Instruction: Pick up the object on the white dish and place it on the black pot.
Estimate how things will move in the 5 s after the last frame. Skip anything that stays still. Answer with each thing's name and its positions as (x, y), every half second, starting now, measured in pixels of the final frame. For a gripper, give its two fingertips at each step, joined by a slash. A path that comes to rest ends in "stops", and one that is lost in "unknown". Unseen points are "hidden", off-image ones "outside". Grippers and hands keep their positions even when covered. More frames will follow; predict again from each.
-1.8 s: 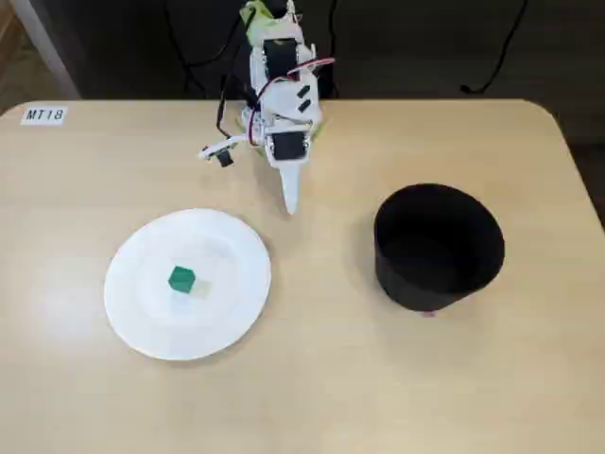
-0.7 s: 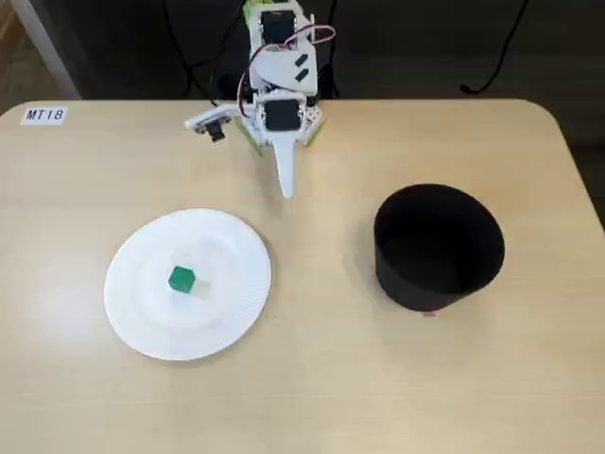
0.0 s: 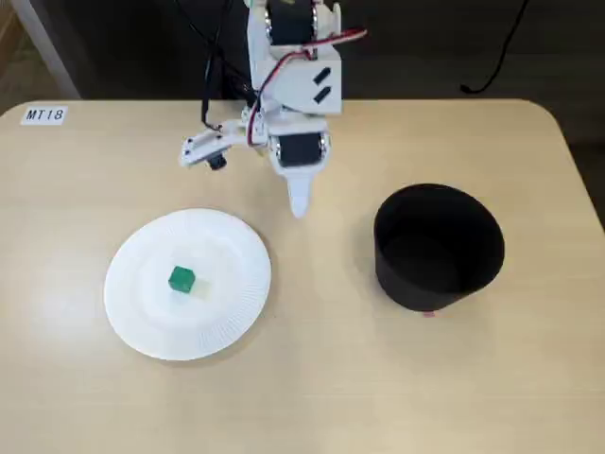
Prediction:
white robot gripper: (299, 218)/(298, 211) (298, 256)/(297, 249) (288, 283)/(287, 274) (278, 309)/(278, 299) (240, 313)/(242, 301) (195, 311)/(200, 296) (174, 307)/(186, 282) (168, 303)/(188, 271) (177, 294)/(188, 270) (170, 291)/(182, 267) (173, 288)/(183, 259)

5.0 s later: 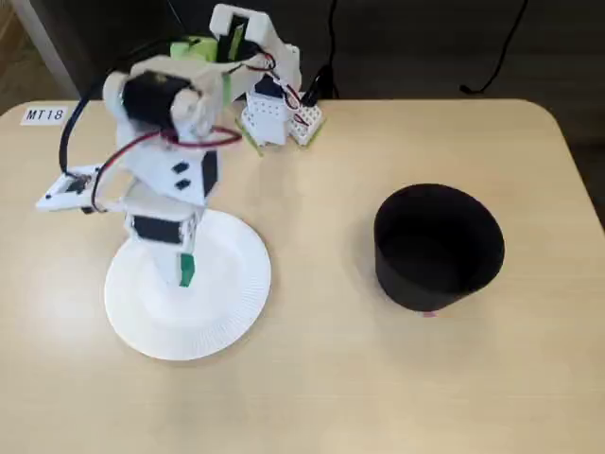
small green cube: (180, 270) (322, 214) (445, 175) (463, 205) hidden hidden hidden hidden (425, 246) stops
white robot gripper: (173, 288)/(183, 259) (328, 226)/(317, 207) (460, 182)/(432, 170) (478, 213)/(453, 200) (455, 240)/(433, 224) (439, 255)/(418, 238) (438, 257)/(417, 238) (433, 247)/(421, 235) (371, 154)/(365, 148) outside (282, 171)/(282, 166)

